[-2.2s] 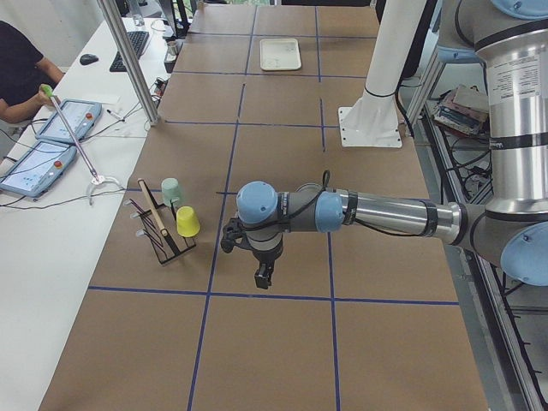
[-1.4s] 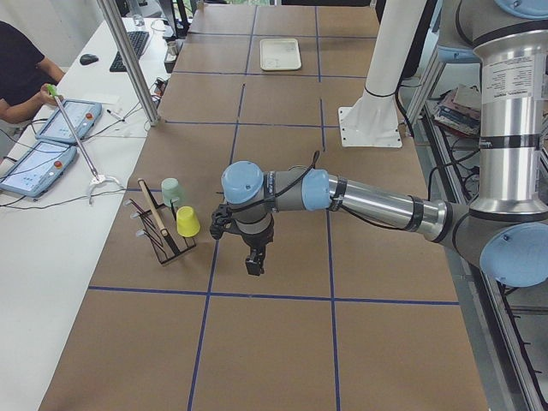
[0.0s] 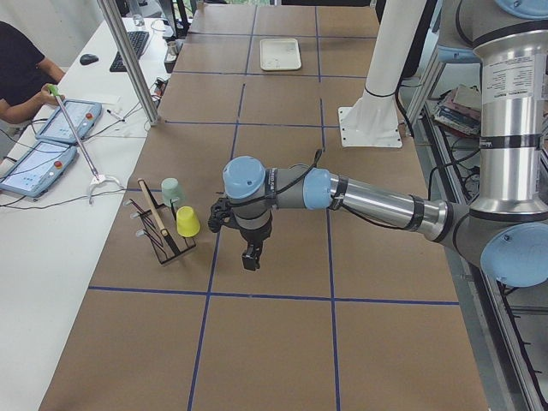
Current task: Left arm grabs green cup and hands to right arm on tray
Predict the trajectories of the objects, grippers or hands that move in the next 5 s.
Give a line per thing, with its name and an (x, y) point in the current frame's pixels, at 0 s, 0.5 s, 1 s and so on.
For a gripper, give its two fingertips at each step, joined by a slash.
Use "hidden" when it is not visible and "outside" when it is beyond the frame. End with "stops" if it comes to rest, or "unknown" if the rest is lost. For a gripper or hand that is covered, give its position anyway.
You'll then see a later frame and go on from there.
pale green cup: (172, 192) (172, 192) (172, 192) (172, 192) (172, 192) (172, 192) (172, 192) (172, 192) (164, 190) (170, 171) (184, 149)
robot's left gripper: (257, 267)/(266, 238) (240, 239)/(248, 212) (217, 193)/(219, 171) (187, 191)/(187, 173) (173, 191)/(173, 174) (169, 193)/(169, 176) (168, 195)/(169, 179) (172, 198)/(173, 181) (166, 195)/(167, 183) (166, 181)/(167, 168) (185, 151)/(186, 138)

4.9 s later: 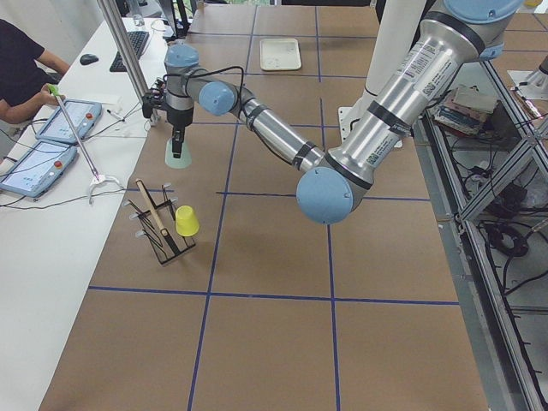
pale green cup: (177, 154) (214, 128) hidden hidden hidden hidden (305, 41) (309, 39) (312, 36) stops
robot's left gripper: (179, 156)/(181, 144) (219, 130)/(217, 116) (249, 110)/(246, 95) (265, 85)/(261, 69) (277, 69)/(272, 53) (294, 59)/(289, 44) (309, 53)/(303, 39) (315, 51)/(308, 38) (316, 50)/(309, 36) stops
robot's right gripper: (295, 1)/outside (289, 7)/(285, 5) (277, 23)/(275, 22) (279, 37)/(280, 40) (288, 21)/(291, 35) (302, 9)/(303, 31) (305, 7)/(306, 30) (309, 7)/(309, 31) (308, 10)/(308, 33) (309, 10)/(309, 34) (308, 18)/(309, 35)

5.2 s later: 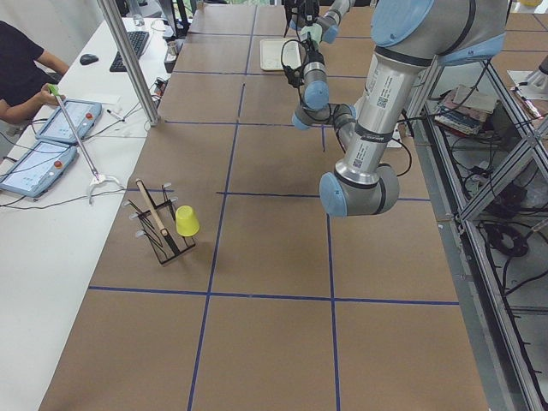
pale green cup: (312, 34) (304, 33) (297, 33) (289, 32) (285, 31) (282, 31) (278, 31) (277, 29) (278, 30) (279, 36) (280, 42)
robot's left gripper: (314, 46)/(307, 33) (314, 47)/(306, 31) (310, 50)/(301, 31) (293, 64)/(283, 45) (280, 76)/(271, 55) (276, 85)/(267, 65) (274, 90)/(265, 69) (267, 101)/(260, 80) (265, 109)/(259, 88) (265, 123)/(262, 102) (267, 137)/(266, 117)
robot's right gripper: (309, 23)/(309, 33) (309, 28)/(309, 30) (307, 27)/(307, 28) (287, 26)/(287, 27) (275, 34)/(275, 34) (276, 29)/(276, 29) (277, 31)/(277, 31) (275, 32)/(275, 32) (277, 34)/(277, 34) (280, 41)/(280, 40) (281, 45)/(280, 45)

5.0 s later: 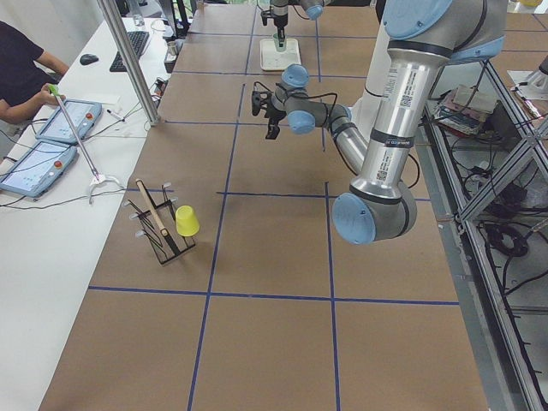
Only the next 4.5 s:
robot's left gripper: (267, 137)/(266, 118) (267, 138)/(266, 119) (266, 139)/(265, 119) (273, 167)/(277, 149) (276, 201)/(284, 181) (270, 271)/(280, 243) (272, 284)/(278, 254) (264, 276)/(269, 246) (254, 271)/(262, 242) (247, 273)/(255, 244)
robot's right gripper: (281, 46)/(280, 45) (279, 51)/(279, 50) (279, 48)/(277, 40) (275, 20)/(274, 14) (280, 1)/outside outside stops

